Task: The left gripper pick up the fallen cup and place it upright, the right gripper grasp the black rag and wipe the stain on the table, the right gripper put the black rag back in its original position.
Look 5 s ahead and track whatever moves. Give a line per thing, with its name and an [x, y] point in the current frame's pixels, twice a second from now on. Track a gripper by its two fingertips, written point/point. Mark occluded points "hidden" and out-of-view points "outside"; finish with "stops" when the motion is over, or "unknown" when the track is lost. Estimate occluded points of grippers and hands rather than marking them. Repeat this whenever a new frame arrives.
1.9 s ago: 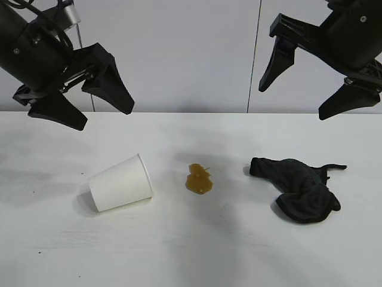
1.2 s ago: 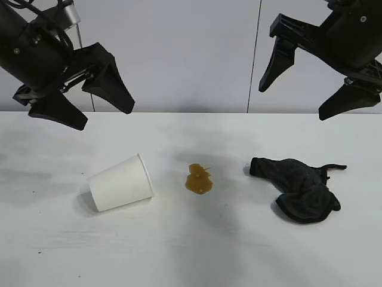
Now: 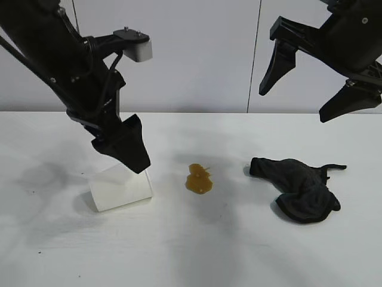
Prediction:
white paper cup: [121, 184] [121, 184] [121, 184] [126, 177] [139, 155] [141, 106] [138, 116] [142, 141] [136, 153] [134, 159] [129, 168]
robot's left gripper: [132, 154]/[146, 174] [132, 172]/[146, 194] [134, 185]/[148, 207] [135, 194]/[145, 210] [159, 161]/[167, 176] [161, 102]/[166, 109] [151, 103]/[154, 115] [158, 134]/[160, 148] [152, 147]/[153, 162] [149, 152]/[151, 167] [139, 142]/[145, 150]
robot's right gripper: [273, 104]/[310, 120] [273, 105]/[311, 121] [273, 105]/[311, 121] [273, 105]/[311, 121] [274, 105]/[311, 121] [274, 105]/[312, 121] [274, 105]/[312, 121] [275, 106]/[313, 121] [276, 107]/[314, 121] [276, 107]/[314, 121] [277, 111]/[316, 126]

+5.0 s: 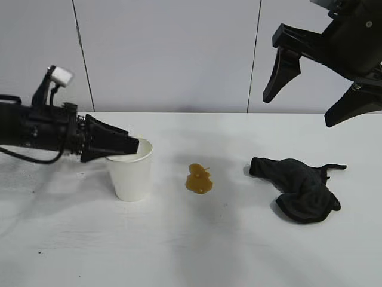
black rag: [300, 187] [300, 187] [300, 187] [300, 187] [273, 169] [229, 159] [236, 166] [236, 171] [223, 176] [211, 181] [233, 174]
robot's left gripper: [139, 142]/[145, 150] [95, 108]/[116, 94] [74, 103]/[106, 89] stops
robot's right gripper: [277, 111]/[316, 126] [280, 117]/[320, 132] [314, 144]/[357, 148] [302, 200]/[320, 202] [275, 168]/[281, 170] [203, 166]/[208, 167] [225, 182]/[231, 183] [215, 186]/[221, 187] [212, 183]/[218, 185] [216, 185]/[221, 186] [244, 182]/[250, 183]

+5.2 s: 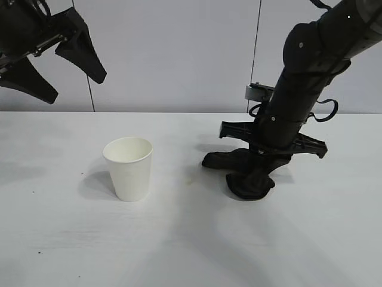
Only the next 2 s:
black rag: [244, 171] [197, 189] [220, 182] [267, 183] [280, 191]
robot's right gripper: [249, 182]/[255, 183] [190, 196]/[196, 197] [217, 183]/[222, 184] [276, 173]/[283, 174] [263, 154]/[302, 161]

